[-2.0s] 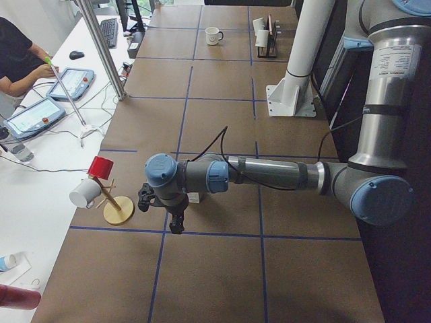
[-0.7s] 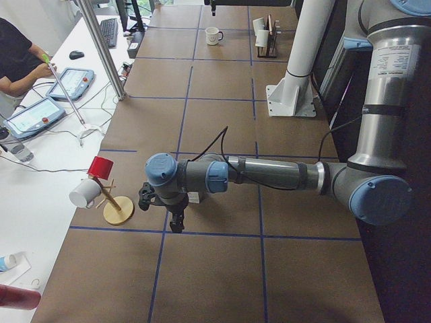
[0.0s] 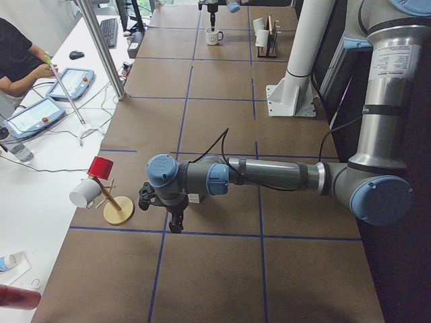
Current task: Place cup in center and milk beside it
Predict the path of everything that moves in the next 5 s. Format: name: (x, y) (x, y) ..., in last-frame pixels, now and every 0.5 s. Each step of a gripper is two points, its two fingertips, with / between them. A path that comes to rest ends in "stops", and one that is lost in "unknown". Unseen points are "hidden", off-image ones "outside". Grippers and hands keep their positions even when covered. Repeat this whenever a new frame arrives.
white mug with dark handle: (213, 36) (211, 37) (209, 45) (205, 68) (201, 88) (203, 91) (203, 91) (203, 91) (203, 91) (203, 91) hidden
blue and white milk carton: (192, 185) (192, 185) (192, 185) (192, 185) (192, 185) (192, 185) (192, 185) (192, 185) (192, 185) (192, 185) (185, 151)
robot's left gripper: (181, 229)/(186, 205) (181, 229)/(186, 205) (181, 228)/(186, 205) (180, 228)/(185, 204) (179, 226)/(184, 203) (179, 223)/(183, 199) (175, 193)/(180, 171) (180, 183)/(184, 163) (182, 185)/(187, 166) (187, 187)/(192, 171) (182, 162)/(184, 154)
robot's right gripper: (214, 34)/(214, 29) (214, 36)/(214, 34) (208, 43)/(208, 43) (206, 74)/(206, 73) (203, 85)/(204, 84) (204, 87)/(205, 84) (198, 62)/(201, 57) (197, 52)/(200, 48) stops

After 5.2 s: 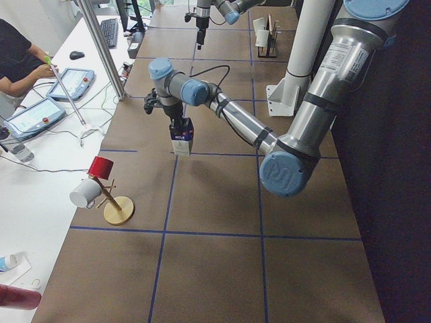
blue and white milk carton: (182, 137) (187, 121) (193, 105) (196, 96) (196, 96) (196, 96) hidden hidden (196, 96) stops
robot's left gripper: (180, 139)/(182, 131) (192, 99)/(193, 93) (192, 94)/(193, 88) (196, 95)/(197, 90) (195, 96)/(197, 85) (185, 88)/(187, 75) (171, 110)/(176, 95) (156, 172)/(167, 154) (153, 238)/(166, 215) (156, 247)/(169, 223) (157, 248)/(170, 224)
robot's right gripper: (200, 51)/(203, 47) (201, 51)/(203, 46) (201, 51)/(204, 47) (201, 52)/(204, 47) (201, 52)/(204, 48) (201, 51)/(204, 47) (197, 36)/(199, 32) (201, 18)/(201, 14) (208, 5)/(207, 0) stops

